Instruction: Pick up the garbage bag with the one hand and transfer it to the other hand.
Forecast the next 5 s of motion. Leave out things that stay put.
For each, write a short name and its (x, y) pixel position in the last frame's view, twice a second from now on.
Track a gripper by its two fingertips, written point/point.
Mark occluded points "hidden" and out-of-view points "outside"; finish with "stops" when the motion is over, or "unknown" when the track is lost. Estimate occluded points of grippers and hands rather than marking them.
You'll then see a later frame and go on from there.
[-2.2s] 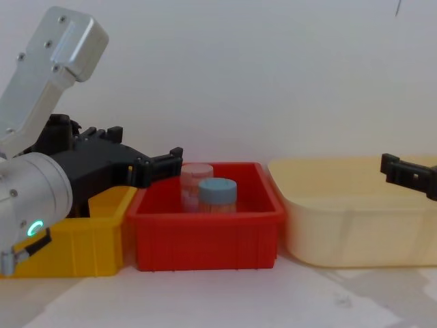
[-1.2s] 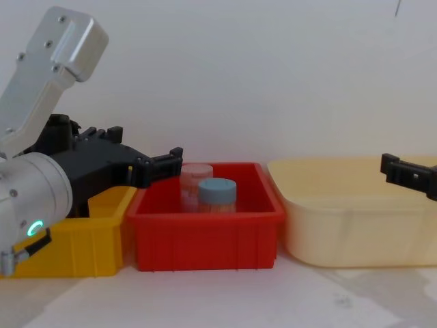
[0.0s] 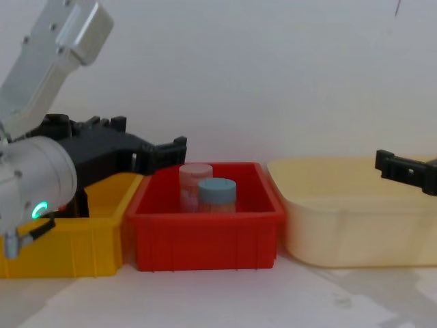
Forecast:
left gripper: (183, 151)/(121, 128) (179, 117)/(109, 96) (103, 139)/(20, 124) (39, 144)/(0, 133) (44, 135)/(0, 127) (55, 129)/(1, 123) (57, 131)/(3, 125) (60, 141)/(6, 135) (78, 153)/(23, 144) (96, 150)/(44, 142) (102, 149)/(52, 141)
right gripper: (379, 161)/(436, 150) (330, 135)/(387, 127) (253, 121)/(300, 115) (209, 121)/(249, 112) (198, 131)/(237, 120) (196, 139)/(233, 127) (203, 140)/(239, 129) (208, 142)/(244, 132) (207, 150)/(243, 139) (201, 160)/(236, 148) (193, 172)/(226, 159)

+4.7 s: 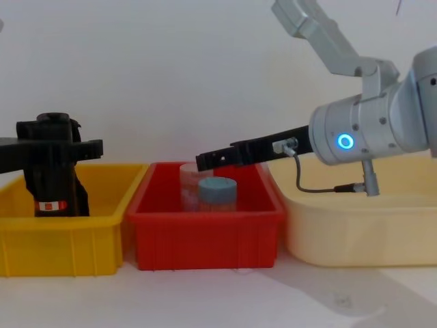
black garbage bag roll: (55, 186) (55, 186) (55, 186) (55, 186) (56, 186) (57, 185) (58, 185) (59, 164) (83, 94) (131, 49) (187, 45)
toothpick jar with blue lid: (217, 215) (217, 215) (216, 215) (214, 215) (213, 215) (213, 215) (212, 215) (207, 202) (216, 142) (253, 88) (316, 76)
left gripper: (100, 149)/(49, 141) (104, 149)/(53, 141) (104, 149)/(55, 142) (103, 148)/(57, 142) (102, 148)/(60, 142) (98, 148)/(67, 143) (94, 148)/(74, 144) (95, 127)/(77, 125) (121, 60)/(104, 61) (168, 19)/(151, 22) (224, 17)/(206, 20)
right gripper: (197, 163)/(231, 151) (190, 177)/(222, 165) (190, 185)/(218, 172) (190, 192)/(213, 180) (190, 198)/(210, 187) (190, 199)/(209, 187) (190, 199)/(209, 187) (185, 185)/(204, 175) (196, 120)/(213, 113) (235, 64)/(251, 60) (299, 53)/(314, 50)

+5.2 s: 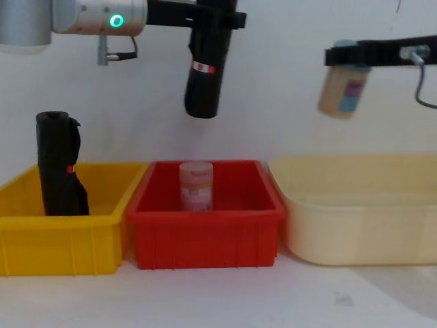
black garbage bag roll: (209, 47) (258, 51) (265, 48) stops
toothpick jar with blue lid: (345, 80) (408, 134) (414, 186) (401, 201) (396, 201) stops
left gripper: (245, 20)/(228, 23) (292, 22)/(277, 24) (300, 18)/(284, 21) stops
right gripper: (326, 57)/(341, 54) (387, 115)/(403, 110) (395, 137)/(427, 131) (384, 138)/(423, 133) (347, 113)/(393, 111) (284, 68)/(339, 68) (257, 75)/(307, 72) (246, 78)/(294, 74) (235, 81)/(282, 77) (227, 83)/(271, 79) (231, 81)/(266, 78)

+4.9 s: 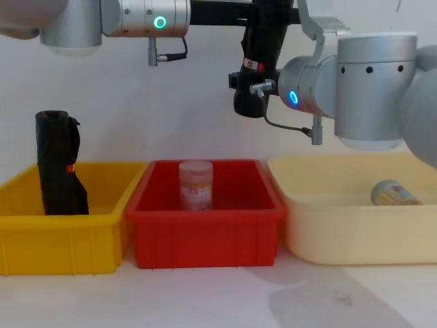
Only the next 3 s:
black garbage bag roll: (263, 46) (263, 46) (268, 46) (297, 45) (347, 51) (369, 106) (364, 171)
left gripper: (302, 16)/(285, 19) (302, 16)/(285, 19) (308, 17)/(278, 19) stops
right gripper: (231, 81)/(266, 78) (230, 81)/(266, 78) (235, 80)/(270, 77) (265, 79)/(300, 76) (314, 82)/(351, 79) (340, 88)/(386, 84) (344, 91)/(397, 85)

